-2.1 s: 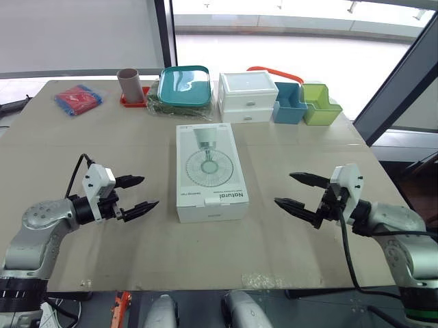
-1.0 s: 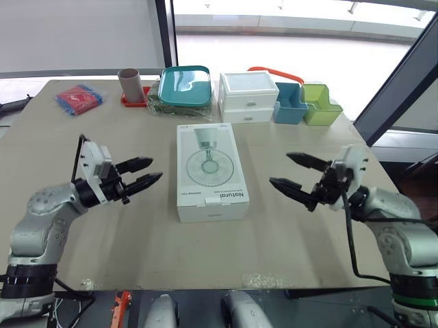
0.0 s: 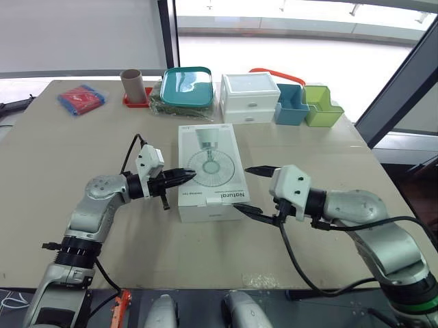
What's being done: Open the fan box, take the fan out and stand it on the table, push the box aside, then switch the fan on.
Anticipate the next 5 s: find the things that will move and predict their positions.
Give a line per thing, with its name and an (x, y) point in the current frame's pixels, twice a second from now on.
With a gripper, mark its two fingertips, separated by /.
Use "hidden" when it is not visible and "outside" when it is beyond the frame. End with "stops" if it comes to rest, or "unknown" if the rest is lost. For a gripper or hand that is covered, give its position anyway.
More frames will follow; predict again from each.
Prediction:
right gripper: (244, 170)/(233, 204) (231, 170)/(222, 205) (218, 170)/(212, 205) (219, 160)/(211, 195) (222, 160)/(214, 195) (222, 165)/(215, 200) (223, 162)/(215, 196) (228, 162)/(220, 197) (235, 177)/(229, 213) (242, 193)/(238, 230) (246, 200)/(243, 237)

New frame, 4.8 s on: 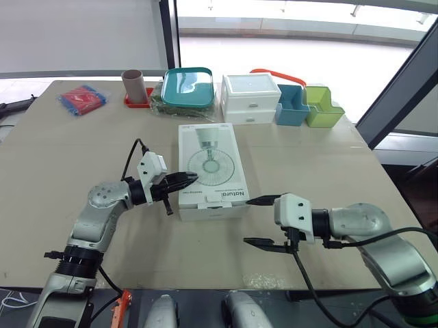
white fan box: (212, 174) (213, 181) (213, 187) (214, 189) stops
right gripper: (246, 202)/(244, 240) (246, 197)/(243, 234) (246, 192)/(241, 228) (250, 195)/(244, 230) (256, 208)/(250, 240) (252, 215)/(247, 247) (245, 215)/(241, 249) (248, 216)/(245, 255) (244, 206)/(244, 245) (240, 192)/(237, 226) (236, 186)/(229, 216)

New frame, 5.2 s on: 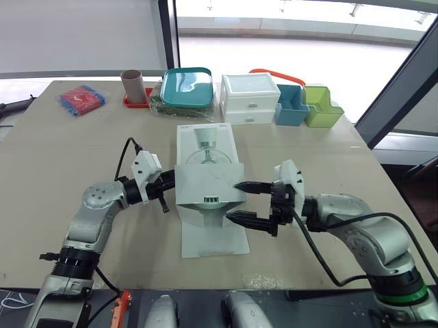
left gripper: (190, 171)/(192, 174) (174, 162)/(175, 164) (175, 163)/(177, 166) (192, 175)/(193, 179) (196, 177)/(197, 180) (197, 175)/(198, 179) (198, 174)/(199, 178) stops
right gripper: (233, 186)/(226, 215) (231, 185)/(223, 215) (230, 184)/(221, 214) (230, 183)/(221, 213) (230, 189)/(224, 212) (230, 197)/(227, 209) (233, 205)/(232, 209) (245, 210)/(245, 214) (255, 211)/(255, 215) (253, 208)/(253, 211) (254, 201)/(254, 204)

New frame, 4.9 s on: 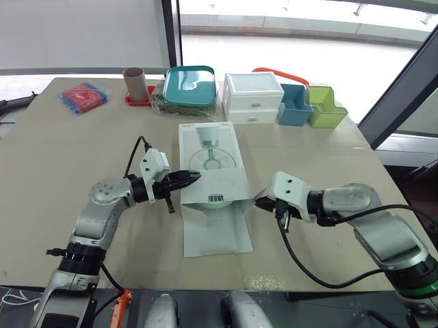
white fan box: (214, 191) (211, 191) (208, 191) stops
left gripper: (200, 173)/(201, 176) (199, 173)/(200, 175) (198, 172)/(199, 175) (196, 172)/(198, 175) (198, 173)/(199, 175) (199, 173)/(200, 176) (198, 173)/(200, 176) (197, 173)/(199, 176) (196, 173)/(197, 176) (194, 182)/(194, 186) (197, 203)/(197, 207)
right gripper: (255, 201)/(255, 204) (250, 200)/(250, 204) (246, 200)/(245, 203) (241, 199)/(240, 203) (245, 197)/(245, 202) (249, 196)/(249, 201) (244, 193)/(244, 197) (233, 189)/(232, 193) (224, 185)/(223, 189) (223, 182)/(222, 186) (220, 181)/(220, 184)

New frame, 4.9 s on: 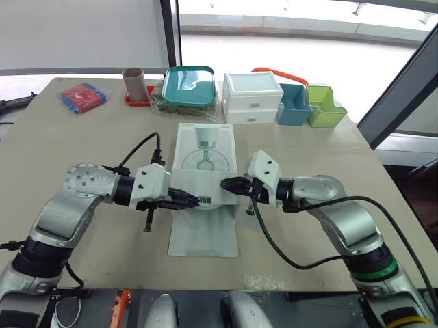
left gripper: (199, 200)/(199, 204) (189, 214)/(189, 219) (171, 216)/(170, 220) (151, 214)/(150, 217) (160, 204)/(159, 208) (169, 197)/(169, 201) (175, 196)/(175, 200) (175, 196)/(175, 200) (176, 202)/(176, 206) (181, 213)/(181, 217) (183, 208)/(184, 211)

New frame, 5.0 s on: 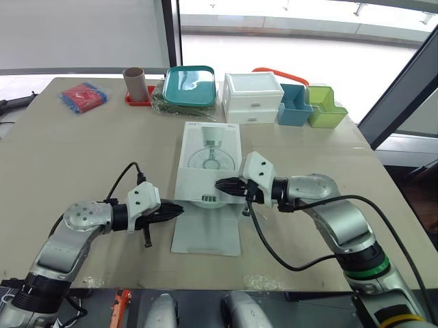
white fan box: (209, 190) (207, 189) (207, 189) (207, 189) (207, 189) (204, 189) (200, 189) stops
left gripper: (183, 208)/(184, 211) (174, 205)/(176, 208) (192, 224)/(192, 228) (205, 239)/(206, 243) (203, 236)/(203, 241) (202, 236)/(203, 239) (191, 225)/(193, 226) (184, 212)/(186, 213) (189, 208)/(191, 209) (195, 206)/(197, 207) (196, 202)/(199, 203)
right gripper: (216, 182)/(215, 186) (216, 182)/(215, 186) (216, 184)/(215, 187) (216, 185)/(215, 189) (216, 185)/(215, 189) (211, 185)/(211, 189) (205, 185)/(205, 189) stops

